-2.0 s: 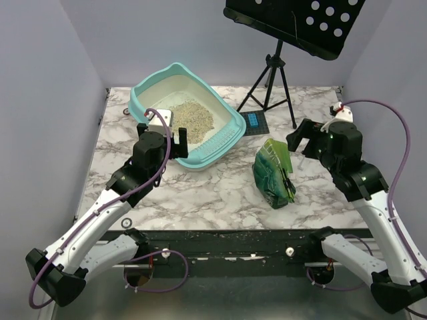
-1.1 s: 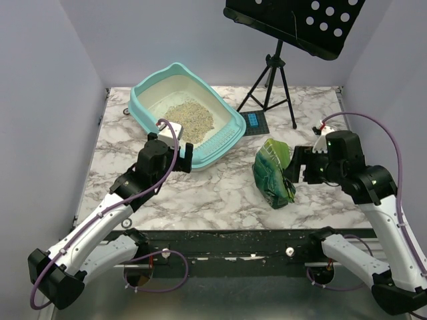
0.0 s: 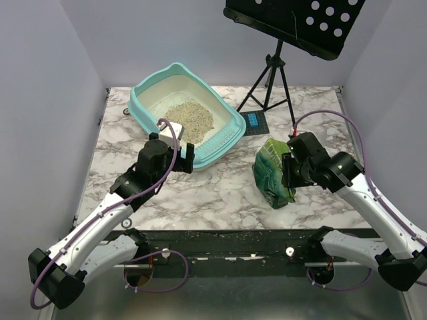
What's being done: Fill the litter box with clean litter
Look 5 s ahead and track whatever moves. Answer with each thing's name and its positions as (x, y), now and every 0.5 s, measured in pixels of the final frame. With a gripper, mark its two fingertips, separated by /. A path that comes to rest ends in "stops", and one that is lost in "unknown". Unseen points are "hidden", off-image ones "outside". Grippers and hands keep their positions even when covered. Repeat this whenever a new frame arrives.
black bag clip: (288, 182) (292, 175) (310, 169) (310, 177) (309, 183) (309, 188) stops
robot's left gripper: (171, 147)/(194, 154) (172, 147)/(194, 154) (172, 147)/(194, 154) (171, 147)/(194, 154) (172, 148)/(195, 154) (192, 131)/(213, 140) (257, 99)/(267, 114) (274, 125)/(278, 129) (281, 141)/(284, 144) (271, 139)/(278, 146) (278, 140)/(280, 144)
robot's right gripper: (283, 181)/(294, 180) (296, 171)/(296, 171) (315, 163)/(315, 163) (315, 182)/(315, 182) (313, 180)/(319, 184) (309, 170)/(320, 178) (311, 160)/(322, 168) (313, 164)/(325, 172) (313, 167)/(326, 175) (312, 170)/(325, 177) (311, 170)/(324, 178)

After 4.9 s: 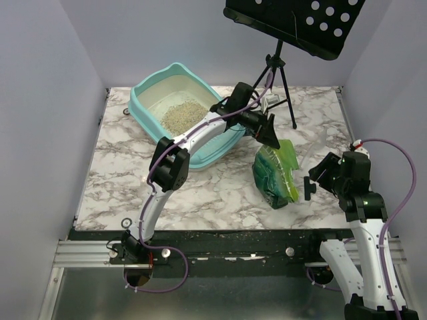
green litter bag: (276, 173) (277, 171) (274, 170) (257, 172) (241, 174) (229, 178) (218, 184) (213, 186) (213, 185) (217, 183) (229, 183)
robot's left gripper: (275, 140)/(279, 146) (282, 143)/(281, 143) (282, 144)/(282, 144) (270, 146)/(270, 146) (232, 157)/(232, 157) (201, 165)/(201, 165) (200, 173)/(200, 173) (200, 176)/(200, 176) (198, 177)/(198, 177) (179, 148)/(195, 167) (208, 139)/(216, 167)
robot's right gripper: (312, 170)/(324, 178) (310, 170)/(323, 178) (310, 170)/(323, 178) (308, 169)/(320, 175) (287, 160)/(298, 160) (254, 169)/(264, 158) (241, 168)/(243, 146) (230, 172)/(227, 153) (225, 182)/(224, 178) (230, 170)/(230, 170) (240, 186)/(240, 186)

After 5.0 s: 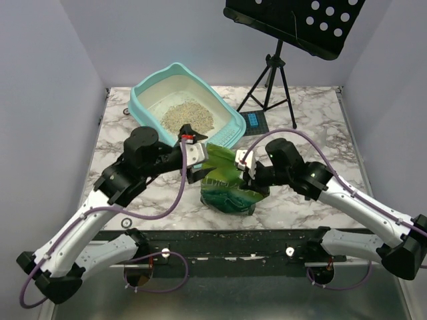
green litter bag: (229, 183) (230, 186) (231, 187) (227, 190) (218, 189) (215, 192) (214, 193) (215, 193) (213, 194) stops
robot's left gripper: (209, 138)/(217, 166) (231, 150)/(230, 177) (234, 162)/(233, 177) (219, 170)/(219, 170) (208, 163)/(208, 163) (203, 174)/(203, 174) (205, 176)/(205, 176) (207, 174)/(207, 174) (205, 177)/(205, 177) stops
robot's right gripper: (240, 186)/(240, 186) (242, 187)/(242, 187) (244, 188)/(244, 188) (242, 179)/(248, 166) (244, 153)/(245, 150) (234, 167)/(234, 167) (229, 177)/(229, 177) (226, 179)/(226, 179) (222, 179)/(222, 179) (225, 188)/(225, 188) (225, 191)/(225, 190)

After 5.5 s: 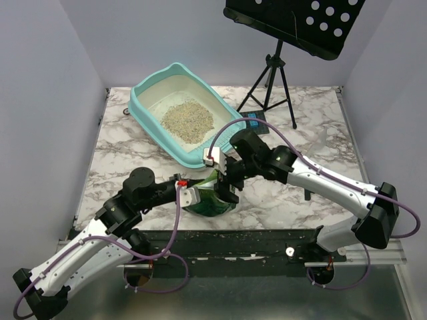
clear plastic scoop: (315, 147) (315, 147) (315, 147) (315, 147) (315, 147) (315, 147) (315, 147) (306, 136) (282, 125) (248, 161) (228, 184)
robot's left gripper: (205, 181)/(205, 181) (206, 169)/(207, 173) (202, 162)/(206, 177) (192, 142)/(205, 162) (189, 138)/(208, 161) (187, 136)/(208, 153) (183, 136)/(206, 149) (179, 136)/(202, 148) (182, 130)/(204, 147) (193, 142)/(209, 166) (198, 154)/(210, 180)
robot's right gripper: (218, 200)/(219, 177) (226, 189)/(232, 165) (265, 140)/(289, 129) (296, 144)/(318, 151) (298, 151)/(317, 161) (297, 158)/(313, 166) (301, 163)/(302, 163) (304, 151)/(306, 152) (278, 158)/(281, 157) (261, 197)/(262, 195) (258, 215)/(258, 212)

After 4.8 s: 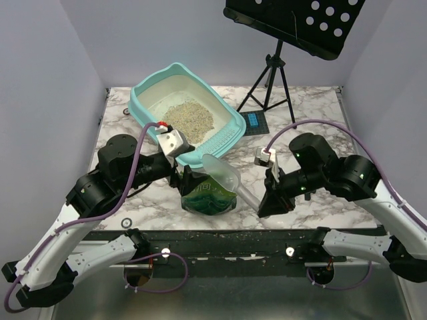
clear plastic scoop: (230, 181) (226, 187) (223, 192) (224, 195) (225, 179) (217, 130) (215, 116) (218, 126) stops
robot's left gripper: (196, 149)/(210, 175) (200, 157)/(210, 184) (208, 166)/(213, 184) (212, 181)/(212, 181) (210, 171)/(210, 171) (207, 123)/(207, 123) (191, 114)/(191, 114) (199, 124)/(199, 124) stops
robot's right gripper: (259, 212)/(259, 209) (257, 217)/(257, 214) (255, 220)/(255, 217) (255, 220)/(255, 216) (248, 188)/(259, 170) (254, 110)/(277, 105) (263, 114)/(277, 111) (252, 130)/(259, 123) (249, 131)/(251, 125) (246, 129)/(246, 125) (245, 126)/(244, 124)

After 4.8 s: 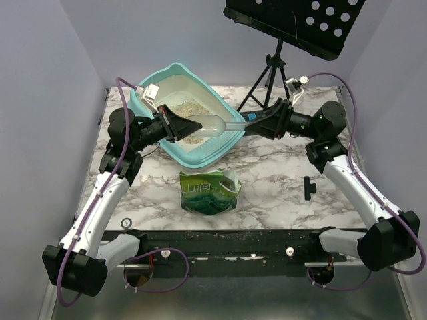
clear plastic scoop: (219, 126) (218, 126) (224, 130) (248, 144) (259, 160) (258, 168) (250, 174) (236, 178) (227, 174) (225, 170) (222, 179)
robot's left gripper: (201, 123)/(201, 123) (200, 123)/(200, 123) (196, 126)/(205, 133) (202, 150)/(210, 174) (196, 158)/(208, 182) (200, 175)/(200, 175) (198, 174)/(198, 174) (198, 173)/(198, 173) (194, 173)/(194, 173) (193, 173)/(193, 173) (196, 178)/(196, 178)
robot's right gripper: (245, 127)/(245, 124) (244, 126)/(244, 125) (253, 130)/(253, 128) (272, 146)/(274, 144) (281, 163)/(284, 160) (279, 168)/(281, 166) (270, 171)/(273, 169) (250, 175)/(253, 173) (236, 165)/(241, 162) (236, 160)/(241, 157) (232, 172)/(236, 170)

